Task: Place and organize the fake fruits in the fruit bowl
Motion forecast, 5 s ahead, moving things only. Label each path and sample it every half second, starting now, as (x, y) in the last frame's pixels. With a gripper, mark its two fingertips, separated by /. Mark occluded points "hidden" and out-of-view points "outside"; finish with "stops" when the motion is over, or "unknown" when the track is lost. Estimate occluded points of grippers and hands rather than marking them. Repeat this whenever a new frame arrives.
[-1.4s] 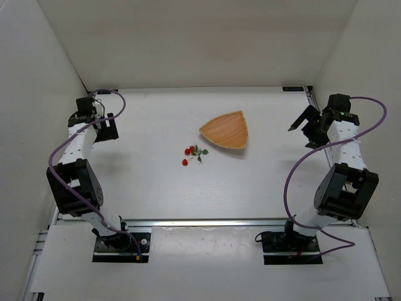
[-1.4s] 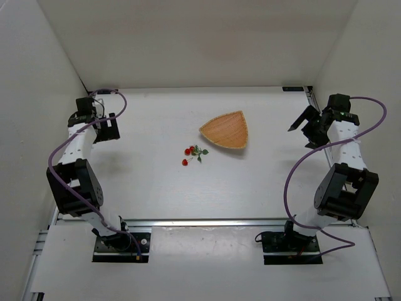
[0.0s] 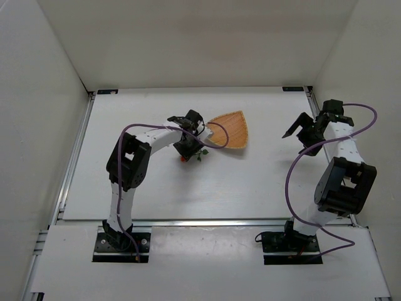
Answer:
single red cherry with stem: (184, 159) (183, 161) hidden hidden hidden (229, 132) hidden hidden (229, 132) stops
red cherry sprig with green leaves: (196, 152) (196, 152) (196, 152) (196, 152) (196, 152) (196, 152) (196, 152) (193, 145) (190, 137) (214, 127) (235, 123)
robot's left gripper: (182, 154)/(188, 161) (182, 161)/(186, 164) (188, 142)/(192, 147) (215, 116)/(219, 120) (215, 116)/(227, 130) (134, 107)/(153, 113) (126, 117)/(145, 122) stops
robot's right gripper: (284, 137)/(299, 152) (284, 137)/(300, 151) (284, 137)/(299, 152) (281, 138)/(296, 152) (272, 138)/(289, 149) (198, 139)/(211, 134) (194, 156)/(201, 152) (199, 160)/(199, 160) (195, 147)/(195, 147) (232, 117)/(232, 117) (230, 123)/(243, 123)

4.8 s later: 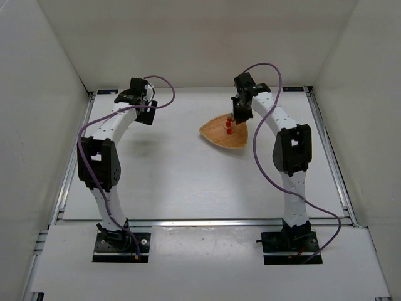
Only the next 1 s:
red cherry sprig with green leaves: (231, 121) (240, 126) (240, 126)
robot's right gripper: (237, 123)/(237, 123) (230, 120)/(249, 121) (289, 132)/(308, 144)

